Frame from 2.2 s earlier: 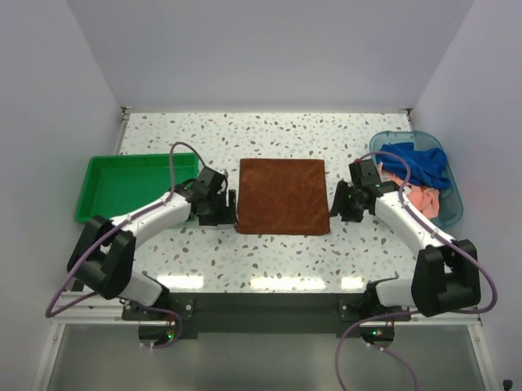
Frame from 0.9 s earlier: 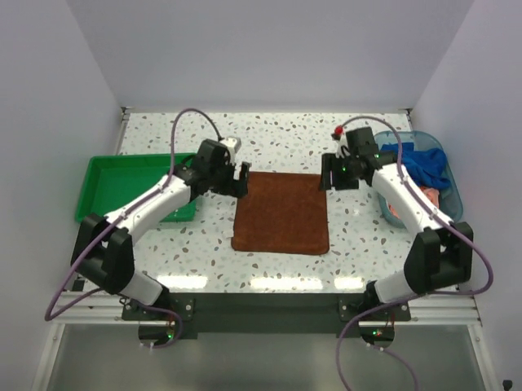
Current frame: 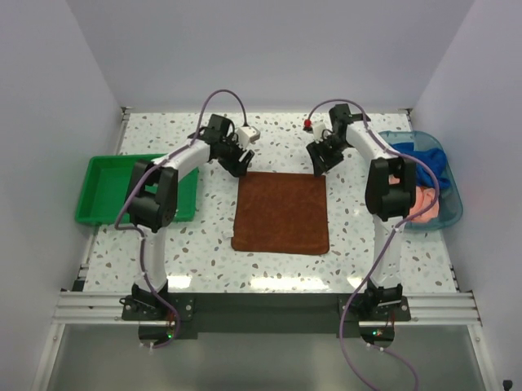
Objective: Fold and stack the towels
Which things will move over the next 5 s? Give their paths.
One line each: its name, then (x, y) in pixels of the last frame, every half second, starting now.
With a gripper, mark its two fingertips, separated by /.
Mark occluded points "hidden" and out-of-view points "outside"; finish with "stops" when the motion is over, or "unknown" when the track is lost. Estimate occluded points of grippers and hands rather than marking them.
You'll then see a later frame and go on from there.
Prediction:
brown towel: (281, 213) (281, 213) (281, 213) (281, 213) (281, 213) (282, 212) (281, 205) (281, 202) (283, 211) (284, 217) (284, 218)
robot's left gripper: (235, 163)/(246, 174) (240, 165)/(248, 175) (242, 165)/(250, 175) (245, 170)/(248, 175) (246, 174)/(249, 178) (247, 176)/(247, 176) (243, 167)/(243, 167) (239, 165)/(239, 165) (237, 190)/(237, 190) (240, 213)/(240, 213) (241, 221)/(241, 221)
robot's right gripper: (316, 176)/(324, 171) (317, 178)/(323, 175) (319, 177)/(320, 177) (320, 177)/(320, 177) (320, 177)/(320, 177) (320, 176)/(320, 176) (320, 160)/(320, 160) (323, 159)/(323, 159) (328, 188)/(328, 188) (331, 200)/(331, 200) (332, 208)/(332, 208)

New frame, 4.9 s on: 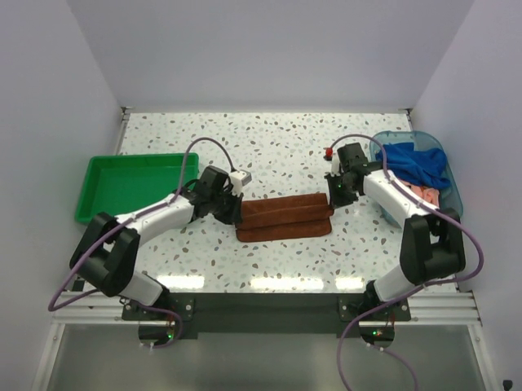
brown towel: (284, 218) (284, 218) (284, 218) (285, 219) (285, 220) (284, 217) (284, 212) (283, 208) (285, 204) stops
robot's left gripper: (241, 221)/(241, 221) (240, 224)/(240, 224) (233, 223)/(245, 229) (238, 210)/(250, 215) (247, 232)/(249, 233) (235, 231)/(244, 233) (241, 204)/(249, 204) (243, 197)/(252, 197) (212, 171)/(234, 168) (193, 180)/(217, 178) (189, 181)/(213, 179)
robot's right gripper: (332, 207)/(332, 207) (331, 213)/(331, 213) (325, 220)/(330, 220) (321, 220)/(328, 220) (322, 232)/(329, 233) (326, 227)/(333, 228) (317, 200)/(320, 201) (315, 181)/(319, 182) (288, 187)/(304, 184) (242, 222)/(254, 213) (243, 226)/(250, 221)

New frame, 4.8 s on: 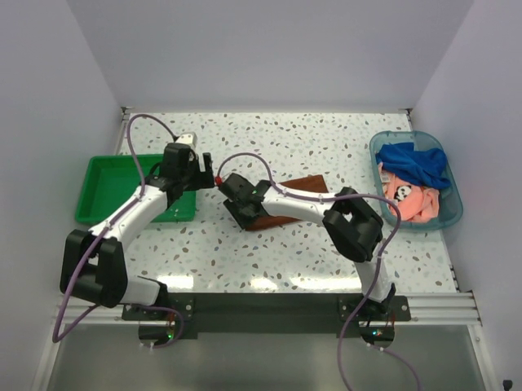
brown towel: (285, 203) (285, 203) (286, 203) (289, 201) (290, 202) (289, 202) (286, 203) (251, 196) (211, 192) (187, 191) (172, 190)
robot's left gripper: (190, 181)/(213, 179) (186, 183)/(210, 181) (189, 186)/(212, 182) (209, 191)/(231, 185) (236, 208)/(256, 199) (246, 210)/(258, 202) (251, 209)/(252, 209) (220, 183)/(220, 183) (171, 181)/(171, 181) (142, 187)/(143, 187) (130, 184)/(131, 184)
robot's right gripper: (243, 224)/(250, 219) (240, 229)/(251, 220) (250, 222)/(250, 222) (257, 221)/(257, 221) (257, 220)/(257, 220) (253, 218)/(253, 218) (248, 217)/(255, 216) (262, 224)/(284, 213) (286, 245)/(306, 229) (287, 249)/(307, 232) (288, 249)/(307, 232)

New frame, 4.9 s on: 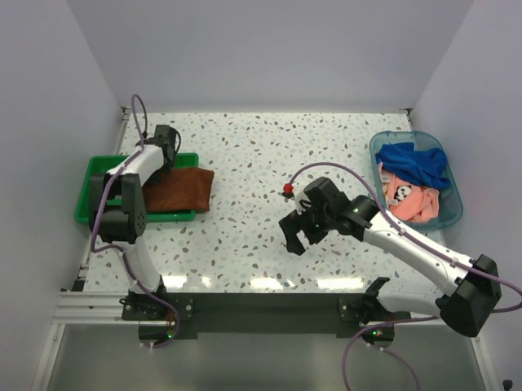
brown towel: (175, 190) (160, 192) (150, 194) (146, 194) stops
blue towel: (414, 165) (414, 165) (414, 165) (414, 165) (414, 165) (414, 165) (414, 165) (409, 159) (389, 143) (301, 126) (277, 205)
robot's left gripper: (133, 185)/(133, 185) (122, 187)/(122, 187) (116, 188)/(117, 188) (105, 183)/(119, 185) (97, 172)/(125, 166) (110, 165)/(143, 155) (152, 191)/(182, 191) (164, 194)/(193, 197) (168, 194)/(197, 197) (173, 191)/(201, 193) (188, 196)/(213, 198)
robot's right gripper: (288, 249)/(307, 231) (288, 249)/(307, 231) (287, 248)/(307, 231) (288, 247)/(308, 230) (296, 233)/(319, 218) (341, 186)/(374, 185) (386, 153)/(409, 168) (407, 164)/(408, 164) (395, 119)/(395, 119) (323, 74)/(323, 74) (286, 244)/(294, 240)

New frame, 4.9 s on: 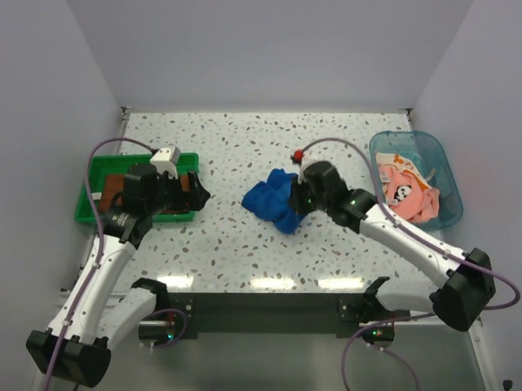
blue towel: (277, 201) (280, 217) (281, 222) (281, 210) (282, 185) (285, 194) (287, 204) stops
robot's left gripper: (183, 192)/(209, 194) (207, 203)/(230, 205) (229, 203)/(248, 206) (246, 207)/(246, 207) (222, 183)/(222, 183) (251, 242)/(252, 242) (261, 255)/(274, 270) (200, 214)/(223, 213) (185, 218)/(209, 213) (184, 219)/(209, 215) (187, 220)/(211, 218)
robot's right gripper: (288, 204)/(289, 203) (288, 217)/(304, 211) (289, 194)/(304, 191) (293, 187)/(293, 187) (320, 141)/(333, 142) (291, 184)/(309, 182) (296, 196)/(312, 194) (258, 232)/(270, 224) (238, 248)/(245, 241) (242, 247)/(244, 244) (245, 232)/(245, 232)

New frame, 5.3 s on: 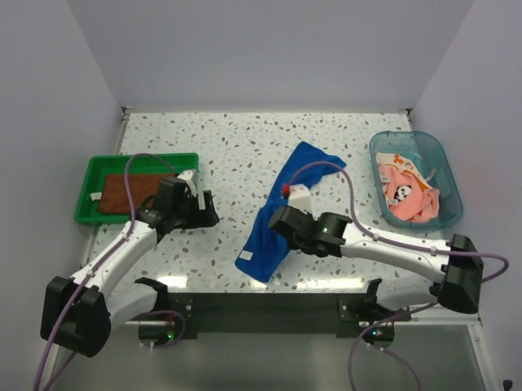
blue towel: (287, 209) (299, 222) (299, 222) (296, 226) (284, 243) (281, 249) (281, 249) (281, 250) (281, 255) (281, 261) (281, 260)
robot's left gripper: (195, 221)/(218, 220) (233, 219)/(254, 223) (251, 221)/(267, 224) (265, 228)/(267, 229) (234, 255)/(234, 255) (234, 242)/(250, 244) (232, 231)/(248, 234) (227, 233)/(244, 235) (226, 232)/(243, 234) (241, 224)/(257, 228) (292, 204)/(305, 214)
robot's right gripper: (293, 235)/(293, 235) (338, 263)/(353, 268) (316, 218)/(332, 220) (301, 201)/(314, 202) (324, 240)/(339, 243) (311, 203)/(326, 204) (269, 178)/(281, 177) (274, 184)/(279, 184) (290, 187)/(290, 187) (329, 234)/(335, 236) (341, 220)/(355, 225)

